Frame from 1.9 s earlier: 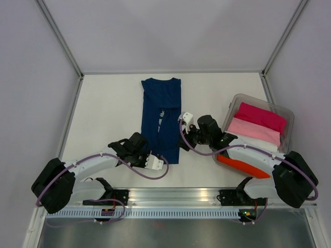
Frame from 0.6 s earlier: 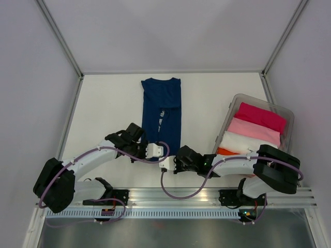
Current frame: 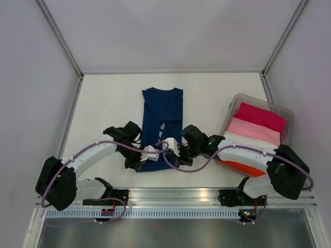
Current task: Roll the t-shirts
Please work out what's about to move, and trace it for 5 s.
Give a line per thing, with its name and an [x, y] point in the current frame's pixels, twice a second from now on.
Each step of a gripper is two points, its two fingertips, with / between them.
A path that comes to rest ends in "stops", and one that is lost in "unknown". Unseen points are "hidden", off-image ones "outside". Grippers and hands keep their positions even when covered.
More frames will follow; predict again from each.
navy blue t-shirt: [161, 131] [161, 129] [162, 128] [163, 127] [163, 126] [163, 126] [164, 124] [164, 124] [162, 129] [161, 137] [161, 137]
robot's left gripper: [140, 170]/[140, 170] [141, 157]/[141, 157] [142, 151]/[142, 153] [139, 134]/[141, 144] [145, 153]/[142, 165] [145, 158]/[145, 158] [146, 154]/[146, 154] [146, 155]/[146, 155] [144, 162]/[144, 162] [139, 169]/[139, 169] [140, 162]/[140, 163]
robot's right gripper: [175, 165]/[175, 165] [176, 158]/[176, 158] [178, 155]/[178, 155] [179, 154]/[179, 154] [178, 153]/[178, 153] [179, 151]/[182, 149] [182, 165]/[183, 154] [180, 164]/[182, 151] [179, 161]/[179, 161] [178, 168]/[178, 168] [179, 164]/[179, 164]

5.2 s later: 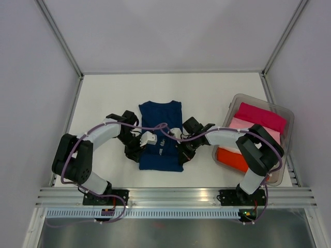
robot's left gripper: [139, 157]/[139, 162] [141, 139]/[142, 150] [147, 154]/[146, 168] [147, 160]/[145, 172] [146, 159]/[146, 171] [147, 159]/[147, 171] [146, 158]/[146, 170] [146, 155]/[147, 169] [143, 159]/[144, 174] [143, 164]/[143, 169] [143, 166]/[143, 166]
robot's right gripper: [179, 163]/[179, 163] [178, 159]/[178, 159] [178, 157]/[178, 157] [179, 156]/[181, 155] [183, 158]/[186, 149] [179, 168]/[178, 158] [180, 162]/[180, 162] [178, 164]/[178, 164] [175, 161]/[175, 161] [176, 162]/[176, 162] [177, 164]/[177, 164]

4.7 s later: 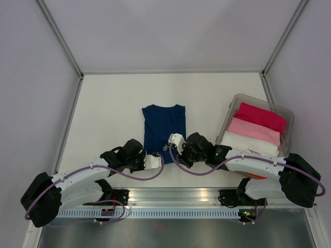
navy blue t-shirt: [164, 135] [161, 143] [161, 146] [162, 145] [162, 144] stops
robot's left gripper: [144, 164]/[144, 164] [142, 171]/[142, 171] [141, 166]/[141, 166] [140, 163]/[140, 163] [140, 159]/[140, 159] [141, 158]/[141, 158] [140, 149]/[141, 159] [140, 142]/[140, 155] [145, 154]/[143, 169] stops
robot's right gripper: [176, 161]/[176, 161] [178, 170]/[178, 170] [180, 169]/[180, 169] [182, 164]/[183, 163] [172, 161]/[172, 161] [169, 159]/[169, 159] [172, 158]/[172, 158] [172, 157]/[172, 157] [172, 156]/[172, 156] [172, 155]/[173, 155] [178, 161]/[181, 150]

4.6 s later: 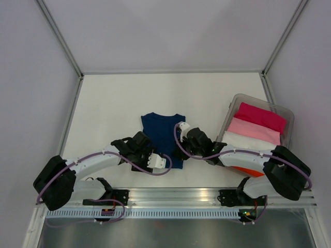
navy blue t-shirt: [162, 141] [162, 141] [162, 141] [162, 142] [163, 142] [164, 143] [163, 148] [162, 154] stops
robot's left gripper: [146, 156]/[144, 168] [145, 157]/[144, 169] [146, 158]/[145, 170] [145, 157]/[144, 169] [141, 145]/[141, 159] [141, 149]/[139, 167] [143, 159]/[143, 159] [140, 169]/[140, 169] [141, 165]/[141, 165] [142, 160]/[142, 160] [140, 155]/[141, 161]
robot's right gripper: [172, 155]/[174, 153] [179, 162]/[182, 151] [177, 174]/[175, 163] [173, 165]/[173, 165] [172, 166]/[172, 166] [171, 165]/[171, 164] [172, 164]/[172, 164] [172, 173]/[172, 173] [178, 161]/[180, 159] [174, 155]/[175, 153] [174, 161]/[174, 161]

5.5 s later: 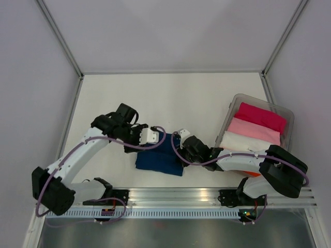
robot's left gripper: [141, 139]/[140, 152] [142, 158]/[138, 170] [143, 160]/[143, 160] [146, 160]/[146, 160] [145, 164]/[145, 164] [143, 165]/[143, 165] [144, 163]/[144, 163] [143, 167]/[143, 167] [139, 170]/[139, 170] [139, 160]/[140, 166] [142, 156]/[144, 163]
robot's right gripper: [176, 160]/[176, 160] [176, 160]/[176, 160] [176, 158]/[177, 156] [178, 161]/[181, 155] [178, 167]/[181, 158] [176, 174]/[178, 163] [177, 177]/[179, 160] [179, 167]/[179, 166] [177, 169]/[177, 169] [180, 164]/[180, 164] [181, 163]/[181, 163]

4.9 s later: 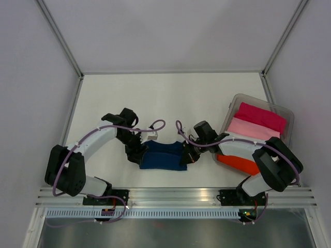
navy blue t-shirt: [163, 156] [163, 160] stops
robot's left gripper: [140, 154]/[142, 164] [141, 164]/[141, 164] [140, 163]/[141, 164] [136, 146]/[138, 153] [143, 151]/[142, 169] [145, 157]/[143, 173] [145, 157]/[143, 173] [145, 156]/[144, 173] [145, 156]/[144, 172] stops
robot's right gripper: [180, 164]/[180, 164] [180, 165]/[180, 165] [180, 170]/[180, 170] [181, 169]/[181, 169] [181, 167]/[181, 167] [178, 159]/[182, 158] [177, 143]/[183, 139] [168, 153]/[173, 148] [166, 155]/[170, 149] [163, 155]/[169, 148] [166, 157]/[166, 157]

